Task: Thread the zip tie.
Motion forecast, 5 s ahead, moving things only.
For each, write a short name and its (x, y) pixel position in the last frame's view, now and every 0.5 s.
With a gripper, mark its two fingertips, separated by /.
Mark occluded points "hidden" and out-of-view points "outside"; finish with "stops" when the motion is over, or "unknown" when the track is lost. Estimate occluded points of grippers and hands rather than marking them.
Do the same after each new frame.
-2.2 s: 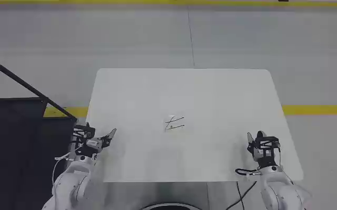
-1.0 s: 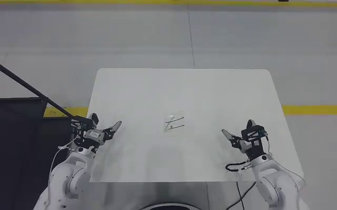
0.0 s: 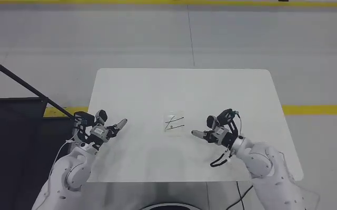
black zip tie: (175, 128) (175, 128) (175, 128) (175, 128) (175, 127) (177, 125) (181, 125) (181, 133) (179, 137) (172, 140) (170, 140)
robot's left gripper: (102, 112)/(127, 121) (100, 111)/(125, 120) (100, 111)/(125, 120) (100, 111)/(125, 120) (100, 111)/(125, 120) (100, 111)/(125, 120) (102, 110)/(127, 121) (123, 111)/(141, 135) (135, 114)/(150, 142) (161, 122)/(167, 156) (163, 122)/(170, 156)
robot's right gripper: (192, 134)/(208, 119) (184, 130)/(194, 122) (182, 126)/(190, 123) (181, 125)/(187, 123) (181, 124)/(185, 123) (183, 123)/(184, 123) (191, 121)/(191, 121) (190, 131)/(190, 131) (185, 135)/(185, 135) (178, 136)/(178, 136) (176, 137)/(176, 137)

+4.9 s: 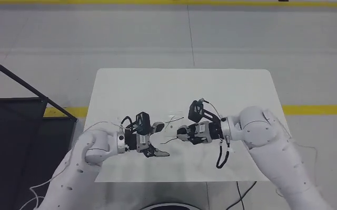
black zip tie: (171, 140) (170, 141) (169, 140) (168, 131) (164, 122) (163, 113) (167, 114) (167, 114) (167, 112) (169, 111) (173, 115)
robot's left gripper: (163, 123)/(169, 157) (170, 129)/(174, 147) (174, 139)/(174, 140) (171, 128)/(171, 128) (167, 120)/(167, 120) (165, 111)/(165, 111) (169, 112)/(169, 112) (169, 111)/(169, 112) (168, 111)/(169, 111) (161, 102)/(168, 118) (156, 107)/(159, 130)
robot's right gripper: (177, 137)/(177, 136) (176, 138)/(176, 137) (175, 138)/(175, 138) (178, 140)/(182, 123) (179, 148)/(185, 121) (168, 143)/(176, 119) (164, 130)/(169, 118) (164, 125)/(167, 119) (165, 123)/(165, 122) (166, 123)/(166, 123) (172, 131)/(172, 130)

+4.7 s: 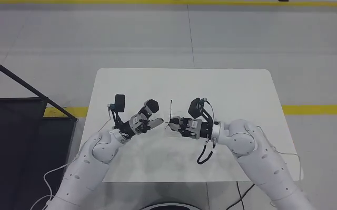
black zip tie: (171, 111) (175, 118) (171, 122) (169, 124) (168, 123) (166, 121) (163, 118) (160, 119) (157, 121) stops
robot's left gripper: (155, 101)/(162, 122) (158, 110)/(160, 134) (159, 108)/(162, 131) (167, 113)/(169, 125) (170, 115)/(171, 125) (171, 120)/(171, 120) (170, 118)/(170, 118) (160, 115)/(160, 115) (159, 118)/(159, 118) stops
robot's right gripper: (168, 125)/(168, 124) (175, 132)/(175, 131) (172, 136)/(172, 136) (170, 138)/(170, 137) (170, 137)/(170, 137) (170, 137)/(170, 136) (171, 137)/(171, 136) (179, 134)/(191, 117) (177, 123)/(189, 116) (180, 117)/(186, 115) (180, 117)/(184, 116)

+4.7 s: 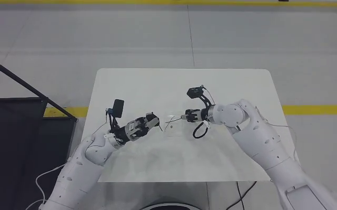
black zip tie: (157, 121) (157, 121) (157, 121) (156, 116) (162, 121) (166, 121) (171, 123) stops
black zip tie: (175, 120) (176, 117) (176, 114) (182, 119) (187, 127) (187, 126) (188, 122) (189, 121) (188, 120) (186, 121) (183, 123)
robot's left gripper: (159, 118)/(159, 118) (159, 118)/(159, 118) (159, 116)/(159, 117) (157, 112)/(157, 112) (164, 117)/(164, 117) (167, 117)/(168, 117) (173, 121)/(173, 121) stops
robot's right gripper: (180, 117)/(186, 115) (180, 117)/(183, 116) (184, 112)/(184, 112) (191, 118)/(191, 117) (197, 126)/(197, 126) (195, 127)/(195, 127) (198, 121)/(198, 121) (198, 120)/(198, 120) (199, 121)/(199, 121) (196, 123)/(196, 123) (193, 124)/(193, 124)

